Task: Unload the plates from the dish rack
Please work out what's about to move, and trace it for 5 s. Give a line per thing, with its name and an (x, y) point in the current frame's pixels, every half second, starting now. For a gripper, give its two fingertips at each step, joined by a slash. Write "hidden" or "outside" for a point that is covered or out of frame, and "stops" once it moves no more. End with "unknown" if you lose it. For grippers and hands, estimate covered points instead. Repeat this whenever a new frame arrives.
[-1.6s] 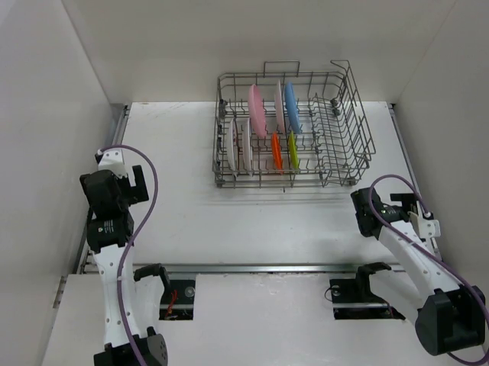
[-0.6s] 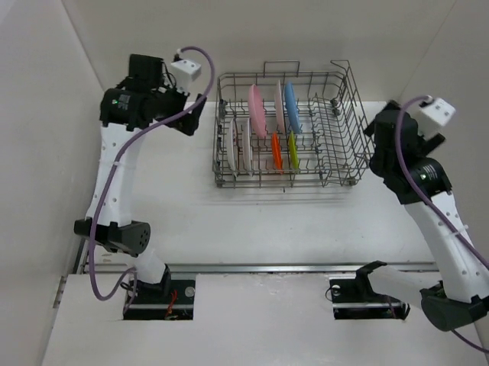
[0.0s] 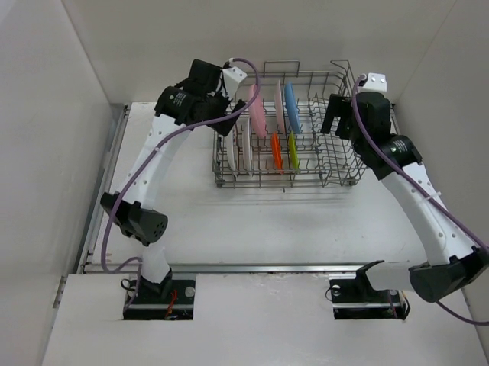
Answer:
white plate with orange sunburst: (232, 146) (232, 146) (232, 146) (231, 145) (229, 143) (226, 129) (220, 117) (167, 125) (161, 157) (162, 171) (166, 174)
white plate with thin dark rim: (248, 146) (248, 146) (248, 146) (247, 146) (246, 145) (243, 148) (242, 148) (242, 148) (242, 148) (247, 138) (257, 120)
robot's left gripper: (204, 109)/(229, 126) (223, 122)/(234, 128) (229, 131)/(234, 133) (229, 128)/(234, 130) (228, 125)/(232, 127) (222, 109)/(226, 110) (208, 95)/(211, 95) (141, 110)/(143, 109) (141, 160)/(143, 159) (140, 169)/(146, 164) (138, 173)/(147, 165)
robot's right gripper: (327, 118)/(358, 122) (331, 128)/(360, 135) (337, 131)/(366, 140) (340, 134)/(369, 143) (338, 134)/(367, 142) (331, 128)/(360, 136) (317, 130)/(345, 135) (255, 144)/(277, 140) (234, 147)/(251, 144) (242, 150)/(243, 150) (251, 133)/(253, 133)

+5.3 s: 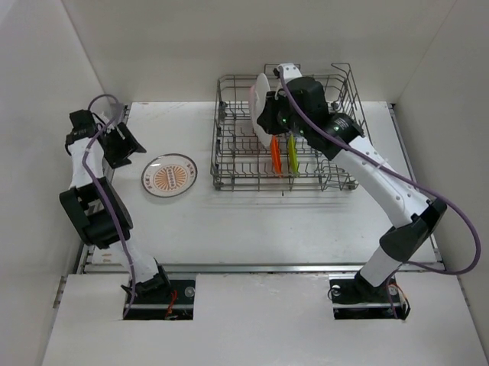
white plate with thin dark rim: (261, 111) (244, 156) (234, 169) (227, 175) (215, 163) (185, 142) (163, 146) (167, 169) (169, 176) (172, 175) (176, 174)
robot's left gripper: (132, 160)/(145, 150) (171, 119)/(191, 116) (191, 152)/(209, 155) (206, 161)/(208, 162) (195, 153)/(197, 153) (165, 125)/(167, 124) (138, 143)/(139, 142) (148, 167)/(150, 165) (144, 176)/(156, 168) (142, 178)/(160, 167) (149, 176)/(167, 166)
robot's right gripper: (257, 120)/(258, 120) (237, 175)/(238, 174) (225, 190)/(225, 189) (224, 192)/(225, 191) (220, 191)/(236, 175) (218, 161)/(248, 144) (248, 112)/(272, 110) (244, 118)/(264, 118) (252, 120)/(254, 120) (251, 111)/(254, 111) (257, 86)/(259, 85)

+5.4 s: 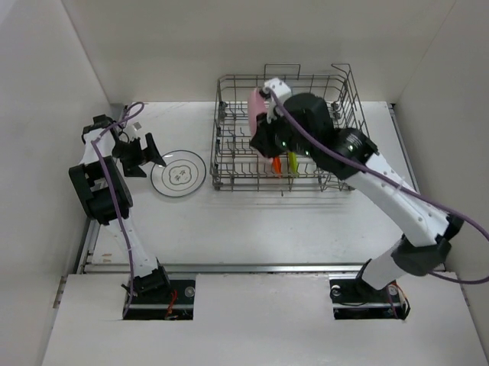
pink plate: (258, 118) (267, 210) (278, 226) stops
small orange plate: (275, 156) (275, 156) (275, 156) (275, 156) (275, 156) (275, 156) (276, 150) (275, 150) (275, 154) (266, 159) (246, 170)
robot's left gripper: (147, 175)/(166, 165) (125, 157)/(150, 150) (109, 161)/(140, 157) (115, 165)/(145, 161) (119, 170)/(148, 168) (120, 177)/(149, 176) (120, 177)/(150, 176) (120, 177)/(150, 176) (120, 178)/(150, 177) (121, 179)/(150, 178) (127, 167)/(155, 166)
robot's right gripper: (250, 142)/(251, 141) (260, 239)/(262, 238) (260, 246)/(266, 241) (226, 233)/(248, 220) (265, 157)/(280, 158) (270, 161)/(276, 161) (271, 155)/(279, 155) (271, 151)/(285, 150) (269, 155)/(279, 154) (270, 149)/(273, 149) (266, 129)/(269, 128)

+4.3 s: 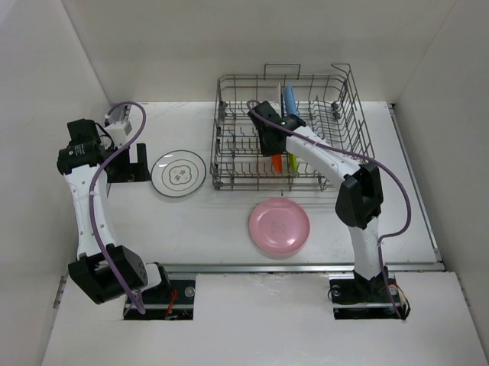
small orange plate: (275, 154) (255, 165) (235, 177) (222, 188) (214, 196) (213, 198) (210, 204) (203, 212) (203, 228) (207, 232) (207, 233)
robot's left gripper: (120, 179)/(150, 177) (122, 176)/(152, 174) (140, 158)/(165, 158) (185, 163)/(204, 169) (196, 179)/(206, 184) (202, 185)/(203, 185) (199, 187)/(200, 188) (191, 210)/(192, 210) (195, 214)/(197, 215) (193, 215)/(199, 219) (189, 211)/(196, 215)
robot's right gripper: (270, 153)/(273, 153) (276, 128)/(278, 127) (232, 179)/(234, 177) (210, 202)/(212, 201) (211, 201)/(212, 200) (209, 205)/(215, 197) (198, 218)/(215, 198) (259, 164)/(291, 156) (291, 144)/(315, 147) (290, 148)/(302, 148) (290, 148)/(292, 148)

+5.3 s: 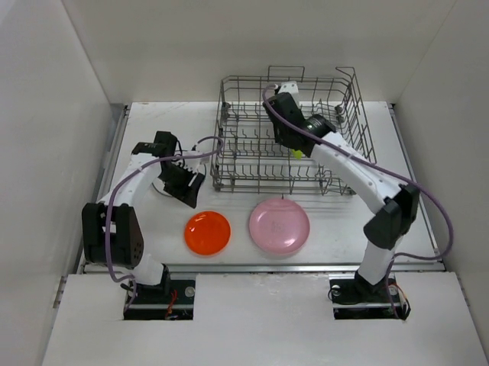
small green plate: (295, 137) hidden (205, 234) (208, 234) stops
blue plate: hidden (294, 114) (294, 114) (294, 114) (294, 114) (294, 114) (294, 114) (294, 114) (298, 114) (310, 114) (318, 111)
robot's left gripper: (185, 200)/(195, 206) (166, 201)/(178, 205) (128, 203)/(147, 201) (117, 210)/(140, 208) (116, 212)/(140, 208) (118, 208)/(142, 204) (117, 193)/(146, 188) (105, 165)/(134, 157) (115, 169)/(141, 158) stops
robot's right gripper: (286, 132)/(288, 132) (249, 159)/(251, 158) (203, 243)/(204, 241) (200, 243)/(205, 236) (198, 249)/(210, 234) (207, 237)/(223, 223) (256, 123)/(277, 125) (293, 106)/(304, 109) (289, 115)/(292, 115) (293, 104)/(296, 104) (306, 96)/(306, 96)

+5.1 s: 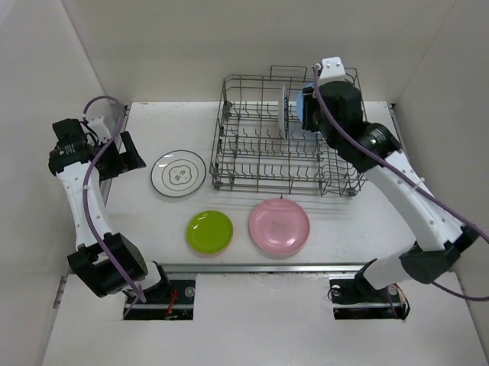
blue plate: (319, 109) (325, 114) (330, 110) (339, 88) (311, 80) (262, 206) (277, 221) stops
white plate with teal patterned border: (283, 111) (283, 111) (284, 111) (286, 110) (286, 110) (286, 110) (286, 110) (286, 110) (286, 110) (291, 99) (298, 85)
robot's left gripper: (118, 173)/(144, 164) (115, 179)/(144, 173) (117, 184)/(145, 177) (118, 185)/(145, 178) (118, 184)/(145, 177) (118, 183)/(146, 175) (114, 185)/(145, 181) (123, 187)/(151, 185) stops
robot's right gripper: (302, 110)/(313, 108) (304, 108)/(321, 109) (321, 126)/(327, 126) (328, 104)/(333, 104) (281, 114)/(285, 112) (267, 239)/(270, 235) (272, 243)/(285, 231) (247, 207)/(266, 198) (277, 75)/(296, 82) (276, 103)/(281, 104) (285, 95)/(287, 95)

